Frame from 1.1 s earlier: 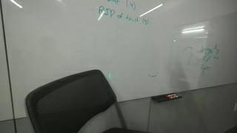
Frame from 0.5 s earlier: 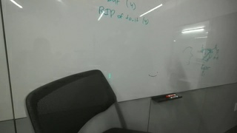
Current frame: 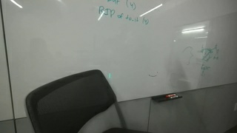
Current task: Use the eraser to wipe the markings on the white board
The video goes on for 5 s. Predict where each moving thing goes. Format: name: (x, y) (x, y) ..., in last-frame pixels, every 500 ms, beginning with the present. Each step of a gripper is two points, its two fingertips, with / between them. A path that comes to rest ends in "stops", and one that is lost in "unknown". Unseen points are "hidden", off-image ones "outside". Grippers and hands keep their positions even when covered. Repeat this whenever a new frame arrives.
gripper: outside outside (202, 102)/(203, 111) (175, 105)/(179, 115) (159, 117)/(167, 128) (153, 132)/outside outside outside outside outside outside

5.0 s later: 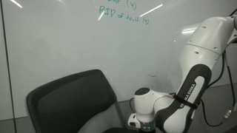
dark whiteboard eraser: hidden hidden hidden hidden hidden (168, 93) (161, 81) (155, 75) (152, 75) (153, 77) (153, 78)
gripper: outside outside outside (154, 123)/(159, 131) (167, 105)/(169, 113) (164, 88)/(164, 96) (160, 76)/(159, 83) (154, 71)/(153, 77) (149, 69)/(147, 75) (156, 74)/(154, 80) (154, 74)/(152, 79)

